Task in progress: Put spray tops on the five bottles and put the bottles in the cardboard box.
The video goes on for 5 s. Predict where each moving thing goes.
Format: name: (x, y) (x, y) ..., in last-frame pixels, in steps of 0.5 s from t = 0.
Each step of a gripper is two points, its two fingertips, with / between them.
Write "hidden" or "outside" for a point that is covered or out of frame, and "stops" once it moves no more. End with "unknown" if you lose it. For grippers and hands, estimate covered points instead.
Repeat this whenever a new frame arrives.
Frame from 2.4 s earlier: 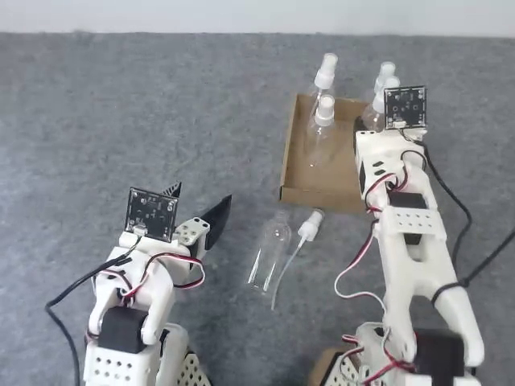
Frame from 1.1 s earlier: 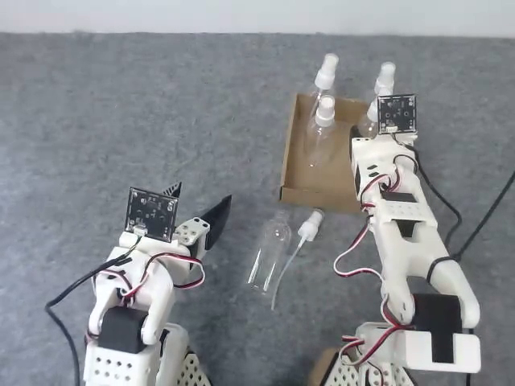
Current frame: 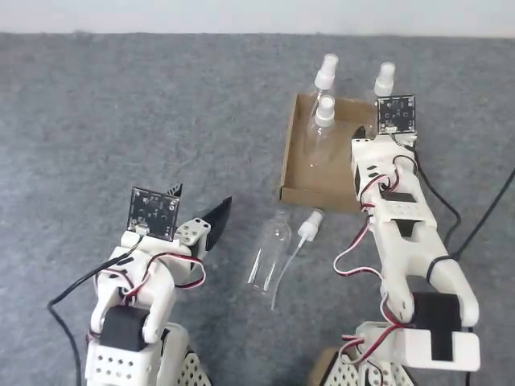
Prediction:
left gripper: (182, 184)/(232, 196) (182, 184)/(232, 196) (182, 184)/(232, 196) (182, 184)/(232, 196) (150, 181)/(197, 184) (124, 178)/(169, 173) (123, 174)/(167, 169) (145, 180)/(189, 179) (200, 197)/(240, 205) (256, 215)/(290, 230) (280, 223)/(308, 240)
right gripper: (362, 125)/(400, 129) (363, 125)/(401, 128) (373, 99)/(414, 105) (303, 166)/(344, 156) (275, 212)/(312, 200) (254, 251)/(287, 238) (262, 255)/(290, 245) (312, 240)/(342, 231) (389, 240)/(421, 235) (448, 253)/(478, 252) (469, 259)/(499, 259)

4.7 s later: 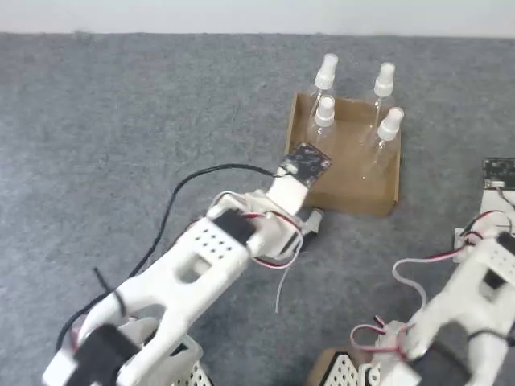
white spray top with tube: (299, 248) (291, 246) (283, 244) (273, 245) (268, 247) (267, 248) (267, 248) (267, 248) (248, 244) (229, 239) (220, 234)
left gripper: (278, 223)/(310, 240) (279, 223)/(306, 240) (277, 223)/(300, 240) (273, 224)/(292, 239) (262, 226)/(283, 243) (204, 214)/(230, 224) (229, 215)/(256, 229) (249, 220)/(272, 233) (245, 220)/(262, 229) (233, 216)/(246, 222) (221, 210)/(234, 214)
right gripper: (471, 259)/(501, 259) (469, 258)/(498, 259) (467, 258)/(497, 259) (467, 257)/(497, 259) (467, 257)/(497, 259) (467, 257)/(497, 259) (465, 257)/(495, 258) (457, 261)/(490, 263) (459, 259)/(495, 261) (458, 256)/(496, 256) (433, 257)/(472, 253)

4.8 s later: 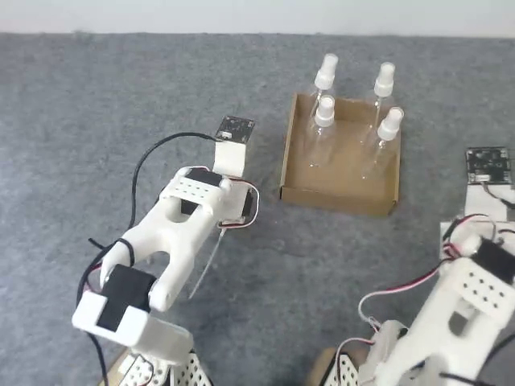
right gripper: (452, 253)/(491, 252) (405, 261)/(443, 254) (388, 269)/(426, 262) (385, 279)/(422, 272) (384, 281)/(422, 274) stops

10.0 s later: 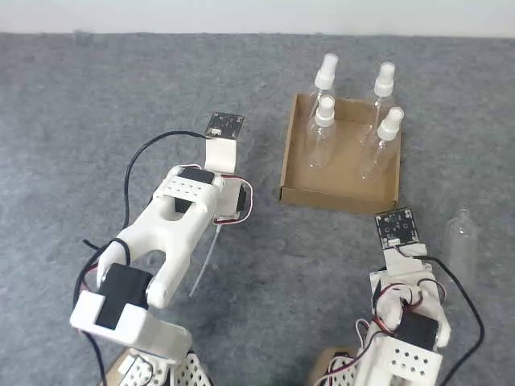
right gripper: (383, 283)/(421, 276) (382, 285)/(420, 278) (384, 281)/(422, 273) (406, 267)/(445, 260) (443, 251)/(482, 246) (453, 244)/(490, 239) (450, 245)/(485, 237) (449, 246)/(483, 235) (449, 247)/(480, 234) stops

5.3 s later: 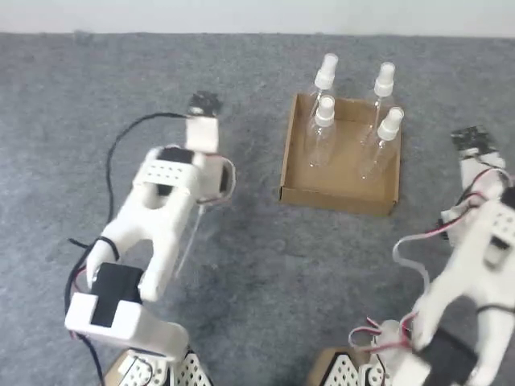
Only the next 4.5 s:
clear plastic bottle: hidden hidden hidden (218, 220) (219, 220) (223, 218) (235, 212) (239, 210) stops
white spray top with tube: (200, 212) (167, 167) (136, 125) (139, 117) (159, 129) (184, 147) (211, 171) (223, 184) stops
left gripper: (200, 183)/(215, 187) (161, 124)/(182, 124) (113, 84)/(138, 80) (107, 77)/(132, 69) (130, 87)/(152, 80) (158, 107)/(179, 102) (189, 134)/(208, 134) (203, 151)/(224, 153) (191, 150)/(218, 151) (148, 133)/(183, 128)
right gripper: (451, 241)/(480, 232) (349, 229)/(378, 214) (245, 237)/(270, 212) (198, 227)/(224, 198) (192, 224)/(217, 195) (196, 221)/(221, 193) (207, 214)/(231, 186) (210, 210)/(235, 184) (209, 208)/(237, 183) (208, 205)/(236, 182)

